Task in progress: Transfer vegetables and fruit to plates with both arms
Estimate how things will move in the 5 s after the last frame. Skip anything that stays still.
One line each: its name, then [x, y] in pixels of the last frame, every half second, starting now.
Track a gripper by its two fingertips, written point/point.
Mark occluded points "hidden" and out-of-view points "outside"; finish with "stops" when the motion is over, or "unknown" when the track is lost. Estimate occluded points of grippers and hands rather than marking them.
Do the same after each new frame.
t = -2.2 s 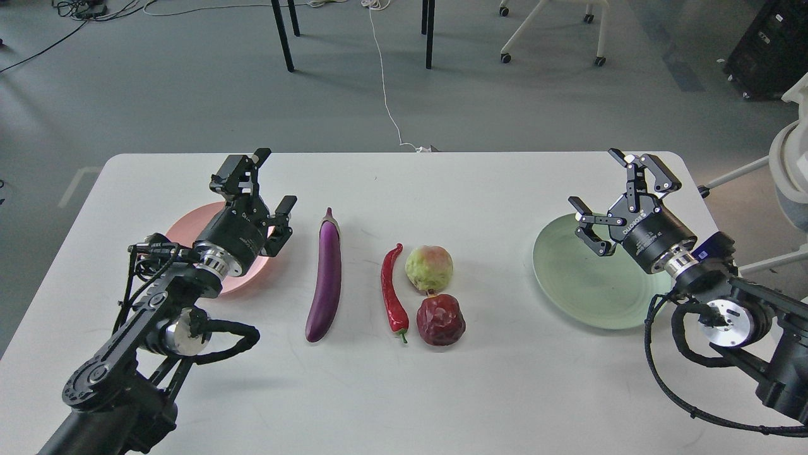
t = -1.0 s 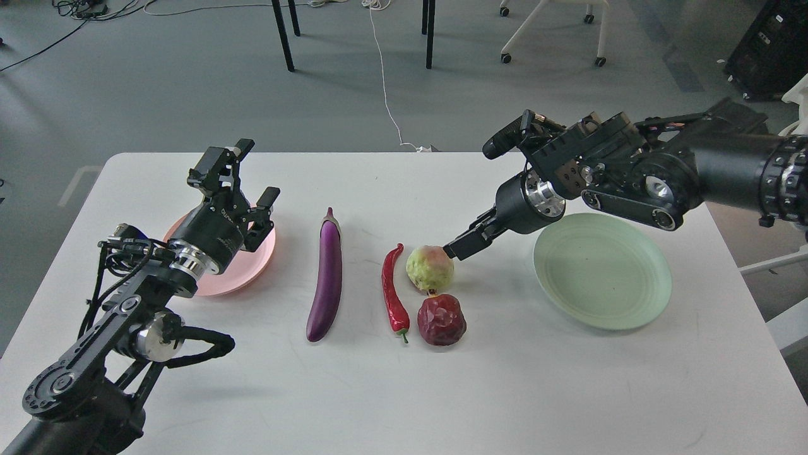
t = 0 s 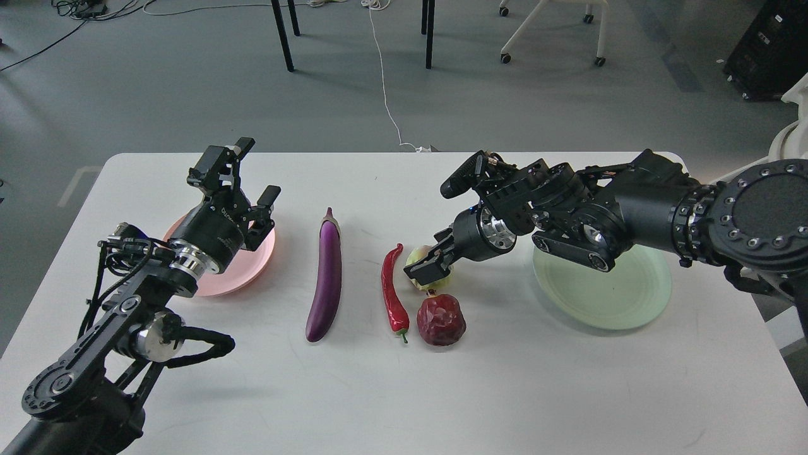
green-pink round fruit: [429, 269] [424, 270] [543, 229] [618, 237] [614, 240] [614, 240] hidden hidden hidden [614, 240] [614, 240]
dark red pomegranate: [441, 320] [441, 320] [441, 320] [441, 320] [441, 320] [441, 320] [442, 322] [447, 326] [520, 298] [613, 282] [635, 293]
robot's left gripper: [248, 140]/[275, 184] [247, 140]/[274, 184] [252, 137]/[279, 181] [254, 136]/[282, 180] [253, 135]/[281, 180] [253, 137]/[280, 182] [252, 138]/[279, 183] [251, 138]/[278, 183] [252, 135]/[279, 180] [260, 140]/[286, 185] [275, 133]/[285, 177]
robot's right gripper: [410, 273]/[437, 245] [417, 267]/[433, 251] [587, 199]/[605, 182] [600, 246]/[631, 221] [556, 223]/[587, 194] [454, 297]/[477, 259] [429, 330]/[450, 296] [429, 326]/[439, 310] [534, 238]/[545, 220] [606, 282]/[633, 248] [534, 191]/[565, 198]

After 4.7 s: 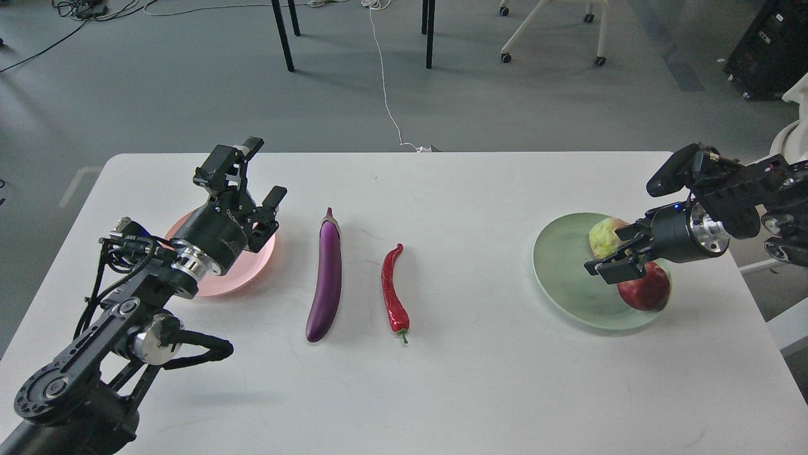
dark red pomegranate: [644, 287] [627, 299] [635, 295] [630, 298] stops
red chili pepper: [393, 293] [393, 293] [393, 293] [393, 293] [393, 293] [383, 292] [358, 229] [237, 210] [203, 252] stops
robot's left gripper: [257, 141]/[281, 186] [346, 173]/[327, 199] [391, 241]/[347, 226] [425, 270]/[384, 246] [415, 276]/[384, 255] [396, 273]/[392, 270] [401, 213]/[396, 212] [224, 186]/[215, 184] [206, 216]/[174, 214] [295, 203]/[259, 193] [335, 266]/[295, 252]
robot's right gripper: [588, 265]/[617, 234] [561, 127]/[555, 172] [644, 111]/[610, 157] [646, 116]/[611, 161] [648, 125]/[615, 170] [647, 128]/[614, 173] [645, 131]/[613, 176] stops

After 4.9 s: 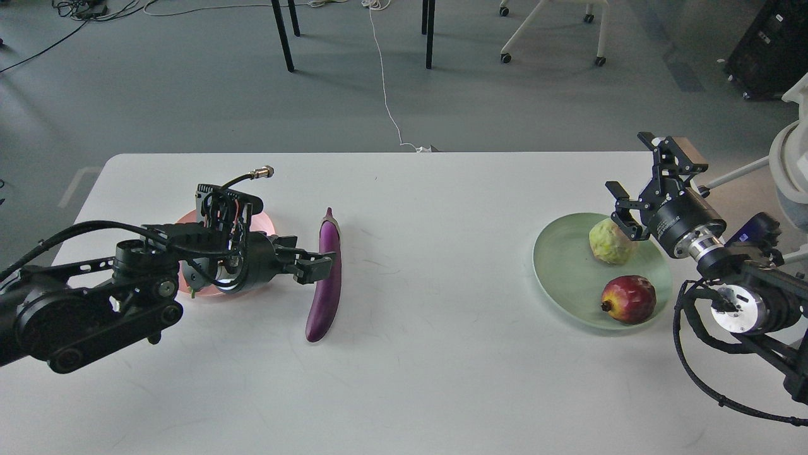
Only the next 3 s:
purple eggplant: [326, 277] [326, 277] [332, 273] [273, 237] [226, 233] [227, 249] [229, 252]
robot's left gripper: [334, 260]/[293, 247] [353, 277]/[315, 264] [338, 281]/[334, 279] [301, 226]/[296, 225] [240, 247]/[203, 238] [255, 206]/[210, 198] [272, 86]/[281, 135]
robot's right gripper: [643, 134]/[611, 178] [644, 134]/[612, 178] [643, 135]/[612, 179] [639, 138]/[608, 182] [637, 138]/[606, 182] [643, 129]/[611, 174] [646, 105]/[610, 152]

